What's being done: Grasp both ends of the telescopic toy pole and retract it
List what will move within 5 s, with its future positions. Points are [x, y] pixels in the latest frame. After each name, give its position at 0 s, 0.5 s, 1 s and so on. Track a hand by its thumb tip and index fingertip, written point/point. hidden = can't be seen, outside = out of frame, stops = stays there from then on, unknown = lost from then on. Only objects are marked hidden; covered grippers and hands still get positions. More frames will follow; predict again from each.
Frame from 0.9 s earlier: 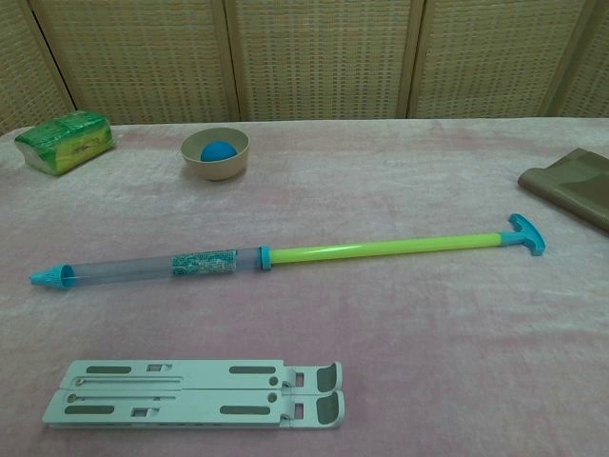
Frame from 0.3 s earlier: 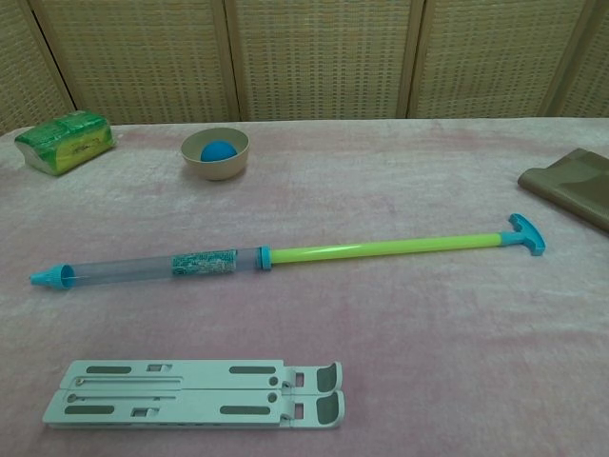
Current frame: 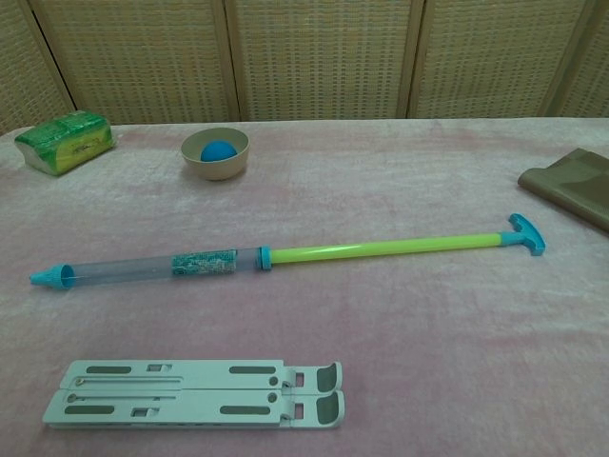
green and blue telescopic toy pole: [286, 256] [286, 256] [286, 256] [286, 256] [286, 256] [286, 257] [283, 257] [278, 239] [312, 201] [333, 189] [340, 189]
right robot hand: outside [584, 237]/[548, 176] [515, 243]/[495, 204] [501, 226]/[493, 208] [514, 242]/[506, 227] [514, 249]/[508, 236] [513, 243]/[509, 232] [518, 202]/[513, 189] [553, 131]/[548, 116] [576, 110]/[571, 95] [582, 112]/[578, 97]

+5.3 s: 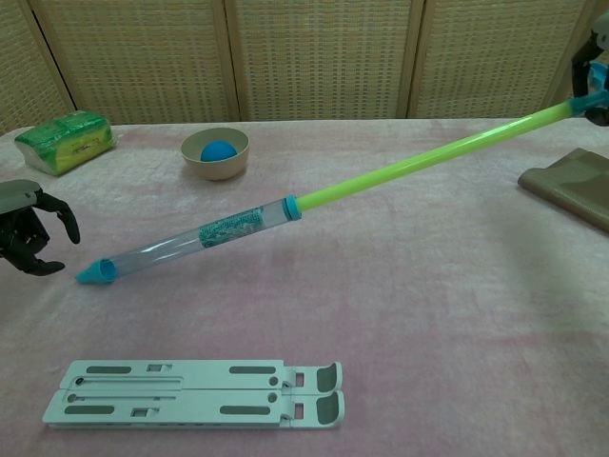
green and blue telescopic toy pole: [344, 189] [344, 192] [343, 193] [342, 184] [335, 173] [326, 172] [321, 174] [314, 182] [320, 195] [332, 214] [342, 227]
left robot hand: [63, 266]/[76, 241] [86, 284]/[99, 250] [100, 286]/[113, 258] [100, 269]/[114, 252] [95, 247]/[108, 230] [107, 223]/[121, 206] [133, 201]/[147, 183] [146, 198]/[159, 178] [148, 203]/[165, 181] [137, 229]/[164, 178] [77, 259]/[116, 157]
right robot hand: [586, 113]/[581, 98] [586, 118]/[581, 103] [587, 118]/[581, 103] [586, 116]/[580, 100] [575, 121]/[568, 105] [544, 143]/[536, 126] [509, 172]/[501, 153] [479, 192]/[472, 173] [481, 203]/[475, 182] [516, 227]/[492, 179] [581, 238]/[535, 151]

